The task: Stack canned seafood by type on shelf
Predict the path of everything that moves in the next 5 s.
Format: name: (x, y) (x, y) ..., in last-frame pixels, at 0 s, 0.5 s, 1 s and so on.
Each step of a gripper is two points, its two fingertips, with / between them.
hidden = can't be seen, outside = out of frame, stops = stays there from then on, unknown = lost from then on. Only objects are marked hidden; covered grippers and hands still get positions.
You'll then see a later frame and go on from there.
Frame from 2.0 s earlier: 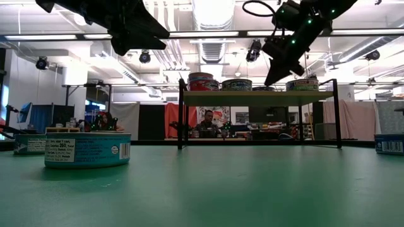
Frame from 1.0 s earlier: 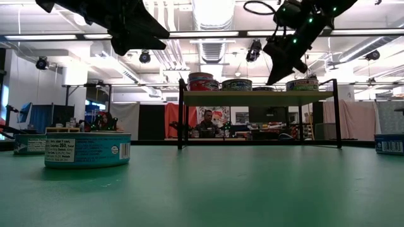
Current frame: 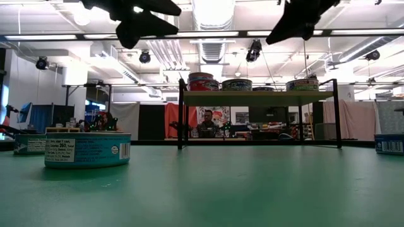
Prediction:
teal seafood can with pull tab: (88, 150) (88, 150) (88, 150) (88, 150) (88, 150) (88, 150) (88, 150) (94, 150) (108, 149) (115, 148) (114, 148)
robot's left gripper: (178, 30)/(180, 14) (166, 37)/(168, 18) (138, 58)/(142, 35) (105, 46)/(104, 13) (81, 98)/(75, 78) (72, 128)/(70, 124) (68, 131)/(68, 131) (72, 143)/(72, 143) (95, 140)/(95, 140) (103, 121)/(103, 121) (83, 102)/(82, 102)
robot's right gripper: (267, 43)/(267, 43) (279, 31)/(279, 31) (292, 50)/(292, 50) (294, 61)/(294, 61) (301, 39)/(301, 39) (281, 57)/(281, 58) (283, 62)/(283, 62) (294, 68)/(294, 69) (292, 52)/(292, 52) (292, 51)/(292, 51) (287, 54)/(287, 54)

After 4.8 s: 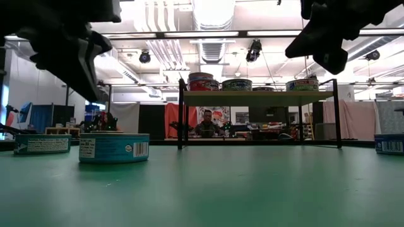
teal seafood can with pull tab: (114, 148) (114, 148) (114, 148) (114, 148) (111, 148) (103, 148) (94, 148) (91, 148) stops
robot's left gripper: (94, 101)/(94, 101) (82, 102)/(82, 102) (94, 95)/(94, 95) (97, 108)/(97, 108) (91, 129)/(91, 129) (80, 136)/(80, 136) (72, 138)/(72, 138) (73, 118)/(73, 118) (63, 77)/(63, 77) (62, 69)/(62, 69) (59, 77)/(59, 77)
robot's right gripper: (287, 54)/(287, 55) (287, 54)/(287, 54) (304, 48)/(304, 49) (334, 69)/(335, 69) (304, 70)/(304, 70) (267, 91)/(267, 91) (233, 101)/(233, 101) (231, 101)/(231, 102) (228, 93)/(228, 93) (211, 58)/(211, 58) (210, 56)/(210, 56)

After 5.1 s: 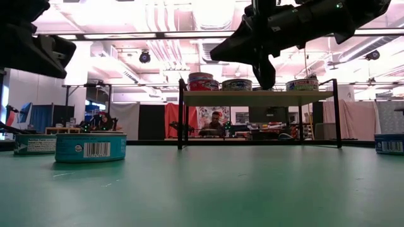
robot's left gripper: (61, 74)/(60, 74) (74, 48)/(74, 48) (73, 55)/(73, 55) (74, 102)/(74, 102) (66, 113)/(66, 113) (63, 130)/(63, 130) (63, 135)/(63, 135) (61, 116)/(61, 116) (75, 76)/(75, 76) (62, 112)/(62, 112) (61, 131)/(61, 131)
robot's right gripper: (210, 56)/(210, 56) (226, 87)/(226, 87) (228, 88)/(228, 88) (204, 101)/(204, 101) (162, 96)/(163, 99) (145, 108)/(156, 124) (198, 105)/(211, 130) (230, 100)/(243, 124) (205, 66)/(217, 97) (182, 69)/(198, 104) (146, 89)/(167, 120)

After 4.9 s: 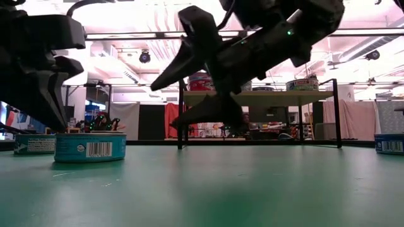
teal seafood can with pull tab: (90, 148) (95, 148) (101, 148) (99, 144) (97, 141) (101, 141) (105, 141) (111, 139) (104, 127) (106, 127) (108, 127)
robot's left gripper: (60, 130)/(60, 130) (65, 139)/(65, 139) (73, 139)/(73, 139) (70, 146)/(70, 146) (65, 145)/(65, 145) (67, 143)/(67, 143) (77, 141)/(77, 141) (82, 141)/(82, 141) (88, 162)/(88, 162) (89, 161)/(89, 161) (90, 159)/(90, 159)
robot's right gripper: (153, 87)/(173, 118) (123, 105)/(147, 136) (123, 103)/(146, 135) (123, 103)/(146, 136) (124, 105)/(148, 137) (124, 105)/(148, 135) (125, 108)/(148, 135) (127, 111)/(149, 138) (125, 109)/(145, 134) (130, 116)/(142, 119) (120, 106)/(129, 108)

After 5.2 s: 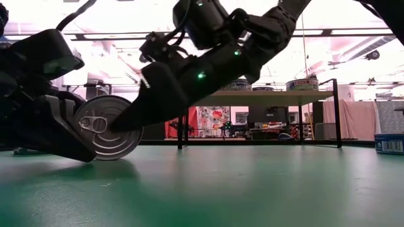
teal seafood can with pull tab: (109, 127) (114, 125) (159, 110) (228, 83) (275, 95) (261, 73) (242, 49) (238, 41) (240, 44) (231, 33) (219, 18)
robot's left gripper: (90, 159)/(90, 159) (93, 155)/(93, 155) (104, 125)/(104, 125) (159, 69)/(159, 69) (216, 40)/(216, 40) (220, 39)/(222, 24) (220, 42)/(222, 25) (222, 37)/(225, 19) (240, 33)/(244, 21) (239, 34)/(243, 24) (222, 17)/(224, 3)
robot's right gripper: (113, 123)/(123, 122) (116, 129)/(120, 128) (167, 112)/(168, 112) (239, 81)/(235, 86) (284, 95)/(278, 100) (271, 75)/(267, 79) (250, 53)/(247, 56) (246, 45)/(242, 48) (249, 48)/(246, 51) (250, 42)/(245, 49) (271, 2)/(263, 18)

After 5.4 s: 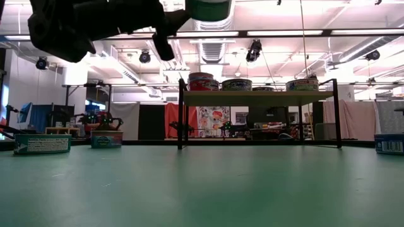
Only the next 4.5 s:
teal seafood can with pull tab: (209, 6) (212, 7) (214, 7) (219, 2) (220, 6) (219, 11) (222, 17) (238, 10) (248, 11) (259, 2)
robot's left gripper: (201, 2)/outside (205, 7)/outside (205, 6)/outside outside (211, 2)/outside (211, 13)/outside (213, 18)/(213, 4) (231, 16)/(231, 1) (237, 22)/(234, 9) (251, 8)/outside
robot's right gripper: outside (254, 0)/outside outside outside/(268, 2) outside (249, 3)/outside outside (270, 0)/outside (268, 14)/outside (267, 16)/outside

